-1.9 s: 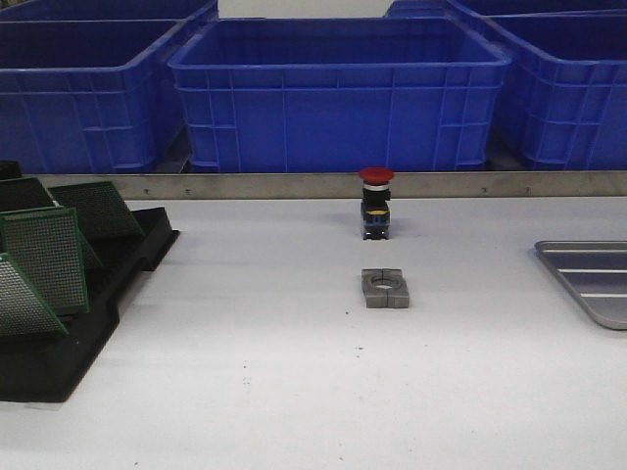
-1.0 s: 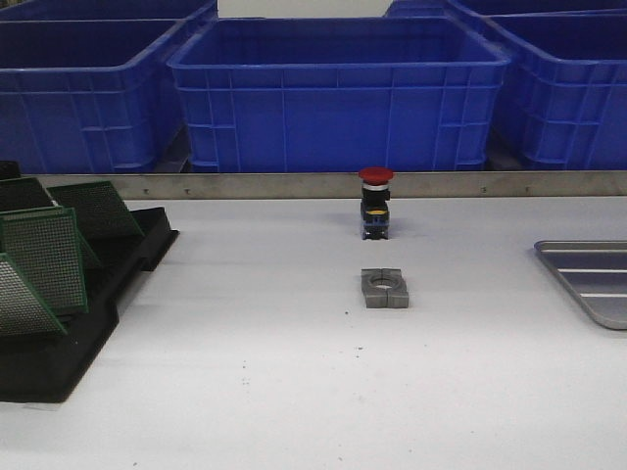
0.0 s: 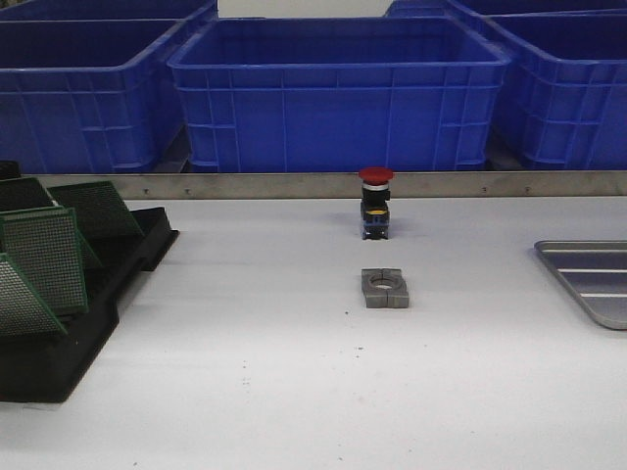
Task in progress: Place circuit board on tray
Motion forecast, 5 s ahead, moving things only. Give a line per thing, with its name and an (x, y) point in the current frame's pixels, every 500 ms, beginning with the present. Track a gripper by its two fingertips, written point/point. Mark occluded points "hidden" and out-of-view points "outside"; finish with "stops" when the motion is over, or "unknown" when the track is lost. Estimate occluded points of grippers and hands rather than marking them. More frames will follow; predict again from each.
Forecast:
green perforated circuit board: hidden hidden hidden hidden hidden (8, 174) (162, 231) (274, 208) stops
left gripper: outside outside outside outside outside outside (160, 258)/(155, 235) (280, 240)/(270, 215) stops

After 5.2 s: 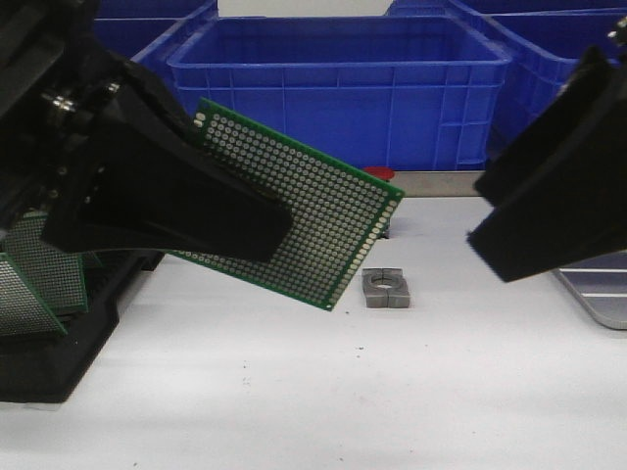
green perforated circuit board: (272, 205) (272, 205) (274, 204) (330, 219) (508, 210) (614, 210) (621, 242) (620, 265) stops
green perforated circuit board: (18, 302) (18, 302) (18, 302) (18, 302) (18, 302) (18, 302) (18, 302) (18, 302) (26, 292) (66, 246) (107, 200)
left gripper: (281, 238)/(271, 213) (281, 238)/(271, 213) (282, 255)/(265, 201) (291, 259)/(274, 185) (296, 260)/(283, 183) (295, 258)/(282, 183) (280, 249)/(268, 176) (185, 246)/(185, 174) (48, 261)/(67, 184) (80, 216)/(91, 160) (112, 171)/(116, 137)
right gripper: (485, 259)/(483, 193) (332, 252)/(353, 178) (329, 236)/(339, 204) (384, 244)/(393, 213) (490, 233)/(498, 204) outside outside outside outside outside outside

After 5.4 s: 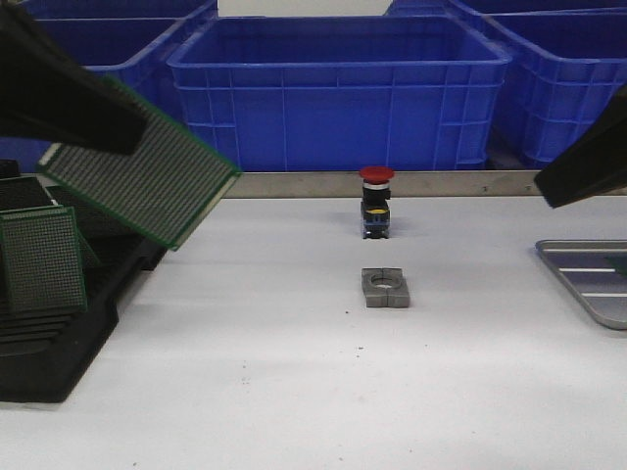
green perforated circuit board: (139, 164) (255, 170) (281, 201) (329, 201) (447, 207) (565, 213) (612, 235) (611, 267) (610, 293) stops
left gripper: (138, 135)/(135, 117) (256, 136)/(249, 117) (285, 166)/(277, 146) (288, 163)/(279, 142) (294, 158)/(283, 134) (300, 154)/(287, 126) (263, 124)/(252, 98) (199, 79)/(192, 56) (147, 42)/(143, 23) outside outside
right gripper: (546, 195)/(545, 179) (414, 244)/(422, 183) (337, 233)/(355, 179) (329, 213)/(343, 184) outside outside outside outside outside outside outside

